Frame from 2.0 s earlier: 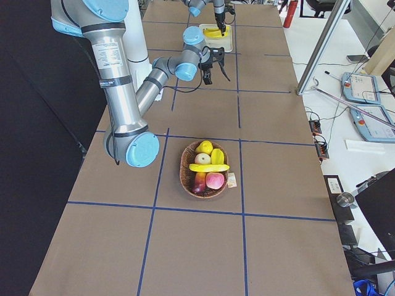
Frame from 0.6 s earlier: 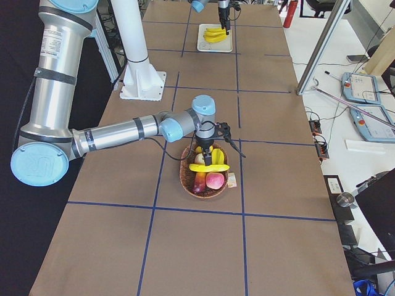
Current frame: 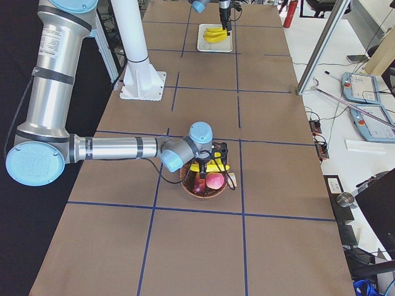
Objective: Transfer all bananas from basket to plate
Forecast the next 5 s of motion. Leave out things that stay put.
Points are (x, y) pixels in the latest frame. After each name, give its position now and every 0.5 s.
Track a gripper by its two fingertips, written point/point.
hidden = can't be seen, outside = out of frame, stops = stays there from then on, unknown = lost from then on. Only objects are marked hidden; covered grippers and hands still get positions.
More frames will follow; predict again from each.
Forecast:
yellow banana: (209, 168) (210, 168) (210, 167) (210, 167) (216, 157) (220, 141) (220, 109) (220, 77) (218, 64) (215, 59) (215, 59)
robot's left gripper: (223, 30)/(228, 36) (224, 30)/(228, 35) (224, 30)/(228, 35) (224, 30)/(228, 36) (224, 30)/(228, 36) (225, 32)/(229, 37) (223, 42)/(227, 44) (222, 48)/(227, 47) (223, 55)/(228, 53) (222, 60)/(227, 59) (219, 61)/(224, 60)
robot's right gripper: (203, 159)/(203, 177) (202, 159)/(200, 177) (202, 157)/(200, 174) (202, 162)/(202, 169) (206, 156)/(205, 164) (214, 128)/(214, 135) (219, 93)/(220, 99) (214, 69)/(214, 75) (209, 61)/(209, 66) (207, 58)/(208, 63) (207, 57)/(208, 63)

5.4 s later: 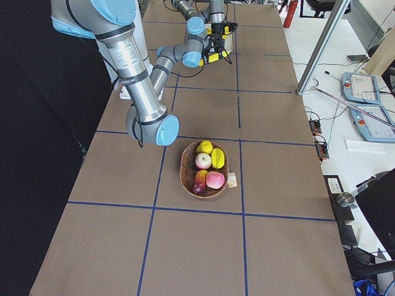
yellow banana: (214, 58) (219, 56) (224, 48) (227, 41) (222, 43) (216, 45) stops
robot's left gripper: (219, 60)/(220, 60) (221, 58)/(223, 58) (230, 46)/(232, 47) (226, 39)/(227, 41) (219, 44)/(220, 47) (215, 38)/(217, 44) (224, 20)/(225, 26) (231, 1)/(230, 7) outside stops
robot's right gripper: (207, 57)/(208, 63) (204, 49)/(206, 63) (201, 48)/(202, 63) (202, 50)/(204, 65) (203, 53)/(204, 68) (204, 54)/(206, 69) (214, 66)/(215, 80) (230, 114)/(236, 129) (230, 158)/(235, 179) (222, 181)/(225, 203) (218, 190)/(219, 213)

